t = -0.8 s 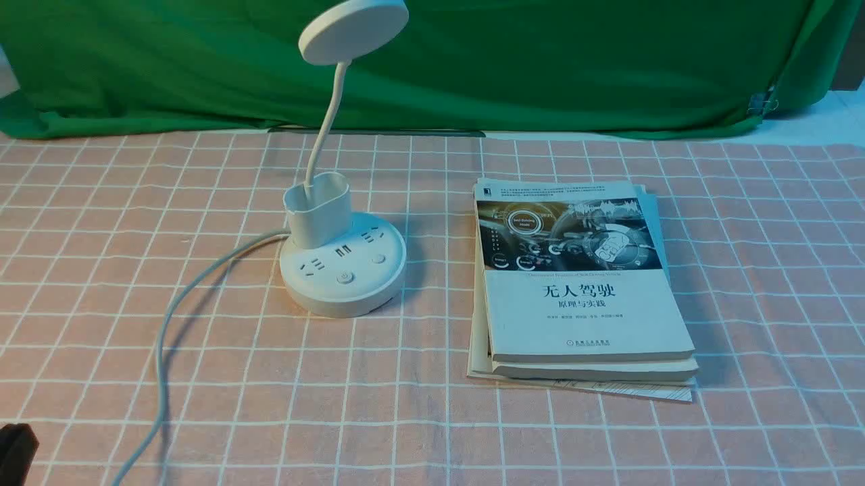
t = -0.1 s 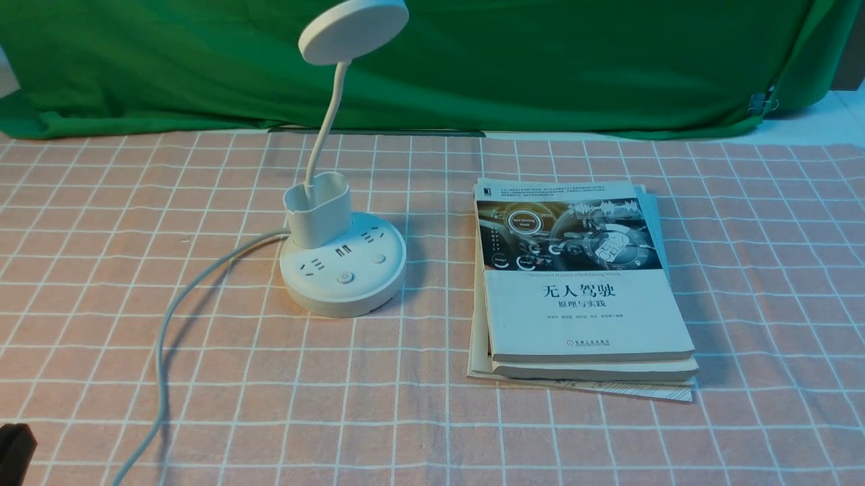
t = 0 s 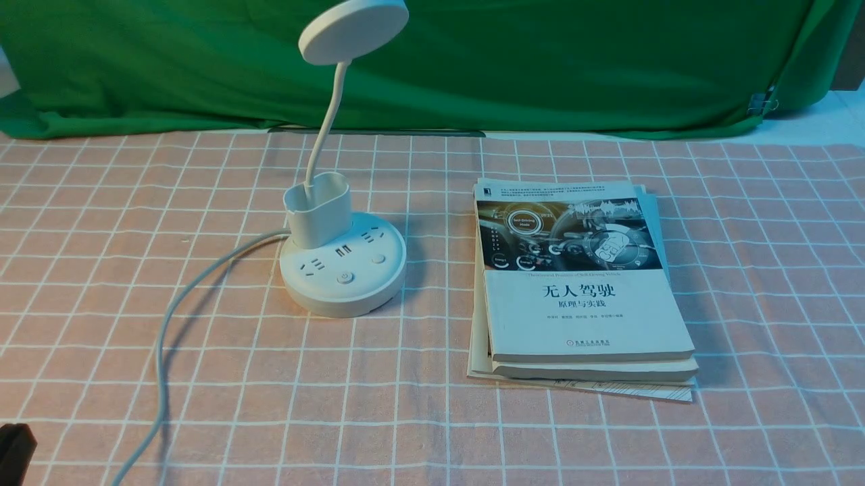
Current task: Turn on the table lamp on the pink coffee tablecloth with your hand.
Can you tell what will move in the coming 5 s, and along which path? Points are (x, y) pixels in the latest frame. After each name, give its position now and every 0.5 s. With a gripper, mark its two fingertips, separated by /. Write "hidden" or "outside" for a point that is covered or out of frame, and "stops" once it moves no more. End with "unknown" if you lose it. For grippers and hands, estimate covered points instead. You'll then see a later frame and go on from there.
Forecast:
robot's left gripper: (19, 424)/(23, 424) outside outside outside (315, 243)/(315, 243) (390, 234)/(390, 234) (387, 244)/(387, 244) (386, 247)/(386, 248) (339, 255)/(340, 255) (201, 324)/(202, 324) (97, 321)/(98, 322)

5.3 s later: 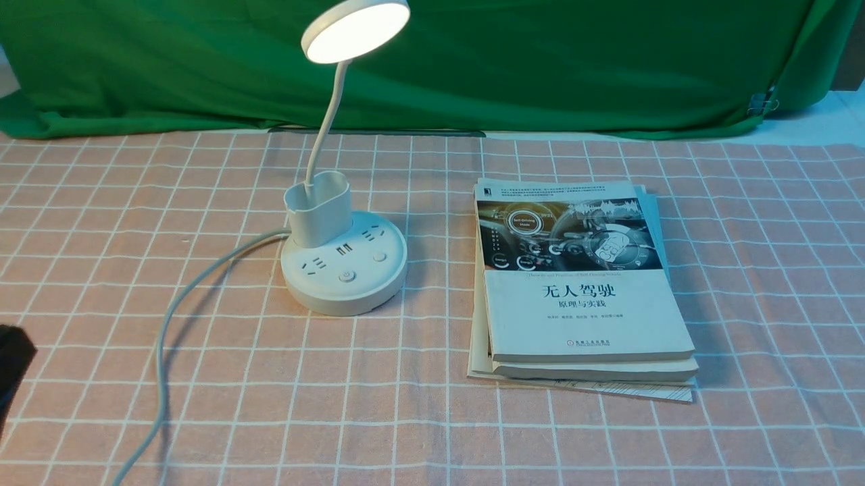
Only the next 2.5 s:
robot's left gripper: (33, 331)/(34, 332) (10, 420)/(15, 420) (11, 421)/(20, 422) stops

